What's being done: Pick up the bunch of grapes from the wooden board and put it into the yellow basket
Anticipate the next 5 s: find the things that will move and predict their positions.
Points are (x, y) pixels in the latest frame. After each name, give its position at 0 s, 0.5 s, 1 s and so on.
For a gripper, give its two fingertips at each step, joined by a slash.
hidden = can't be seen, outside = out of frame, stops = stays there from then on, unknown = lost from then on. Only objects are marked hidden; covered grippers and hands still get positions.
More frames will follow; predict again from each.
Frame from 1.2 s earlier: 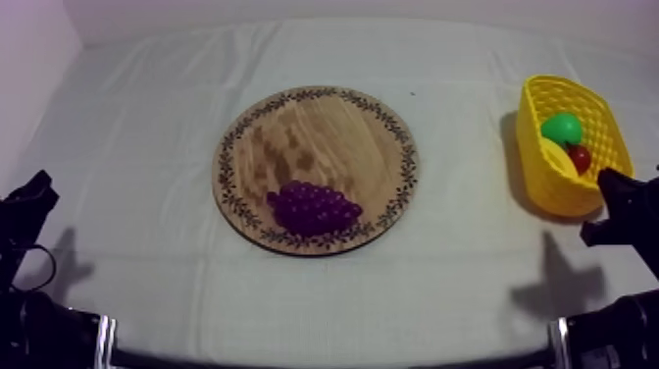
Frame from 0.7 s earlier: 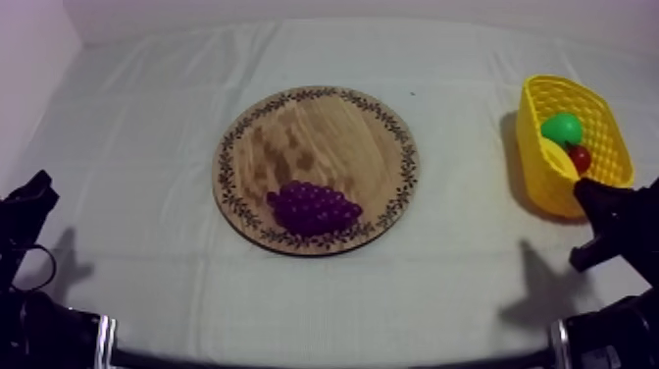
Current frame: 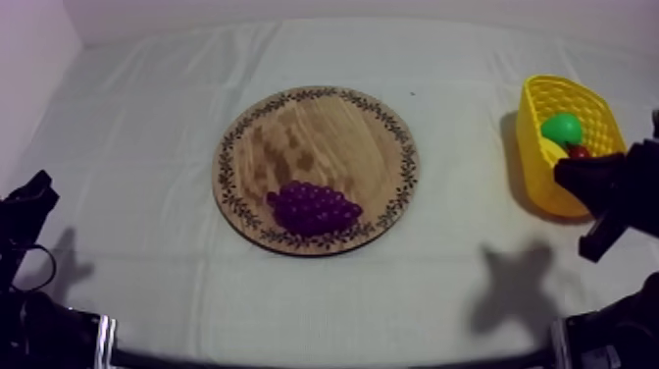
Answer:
purple bunch of grapes: (313, 208) (313, 208) (313, 208) (313, 208) (313, 208) (313, 208) (316, 202) (318, 196) (310, 105) (361, 62) (506, 55)
robot's right gripper: (565, 173)/(565, 173) (505, 101)/(505, 101) (371, 112)/(372, 110) (326, 138)/(342, 89) (324, 197)/(346, 120) (320, 239)/(339, 171) (309, 237)/(328, 179) (316, 216)/(331, 175) (306, 137)/(324, 88) (354, 92)/(378, 46) (484, 73)/(518, 52)

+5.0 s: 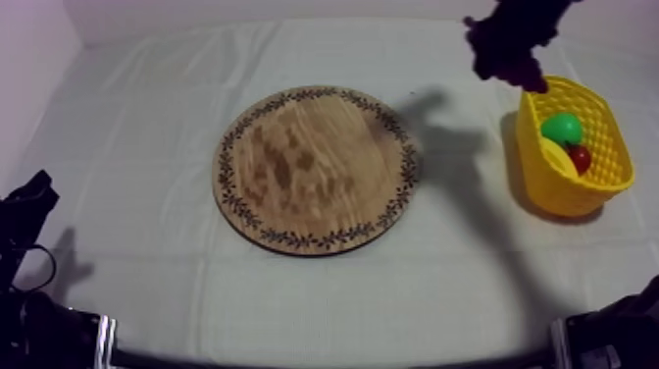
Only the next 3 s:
purple bunch of grapes: (506, 55) (586, 94) (585, 138) (569, 163) (564, 171) stops
robot's right gripper: (484, 73)/(518, 52) (587, 103)/(622, 98) (566, 133)/(609, 128) (564, 122)/(614, 117) (599, 115)/(632, 109) (623, 139)/(626, 139) (612, 173)/(612, 173)

